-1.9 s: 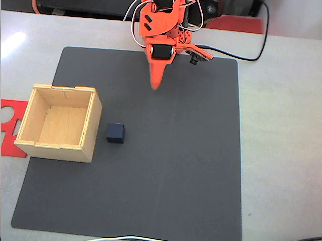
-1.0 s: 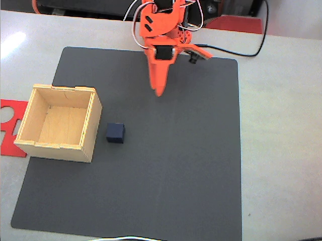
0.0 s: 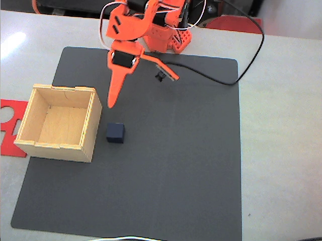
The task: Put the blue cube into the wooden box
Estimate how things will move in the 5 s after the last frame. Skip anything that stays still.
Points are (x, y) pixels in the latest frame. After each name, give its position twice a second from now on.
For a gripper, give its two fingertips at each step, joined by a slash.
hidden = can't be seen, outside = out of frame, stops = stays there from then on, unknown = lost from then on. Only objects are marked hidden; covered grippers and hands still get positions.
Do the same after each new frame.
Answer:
dark blue cube: (116, 133) (116, 134) (116, 135) (117, 136) (117, 138) (116, 139) (114, 140) (112, 141) (112, 145) (114, 157) (114, 157)
gripper: (116, 96)/(111, 108) (110, 109)/(105, 125) (106, 119)/(101, 137) (114, 133)/(112, 152) (134, 137)/(136, 156) (122, 130)/(120, 149) (114, 131)/(111, 149) (109, 135)/(107, 140) (110, 137)/(110, 138) (125, 152)/(125, 152) (112, 143)/(109, 170)

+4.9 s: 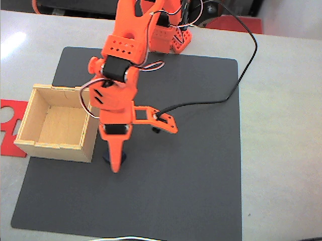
dark blue cube: (114, 157) (115, 157) (130, 154) (145, 151) (160, 149) (160, 149) (137, 142) (83, 125) (53, 106) (49, 100) (53, 106)
gripper: (116, 146)/(115, 172) (107, 145)/(101, 169) (114, 152)/(114, 152) (150, 157)/(155, 172) (152, 145)/(161, 167) (164, 146)/(175, 165) (164, 145)/(170, 154) (105, 140)/(107, 150) (60, 105)/(57, 114) (59, 100)/(55, 109) (62, 105)/(57, 114)

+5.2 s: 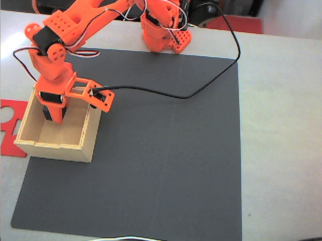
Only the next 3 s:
dark blue cube: (54, 110) (58, 119) (49, 130) stops
gripper: (65, 111)/(61, 120) (68, 115)/(63, 126) (58, 103)/(55, 107) outside outside (146, 42)/(146, 42) (149, 80)/(149, 80)

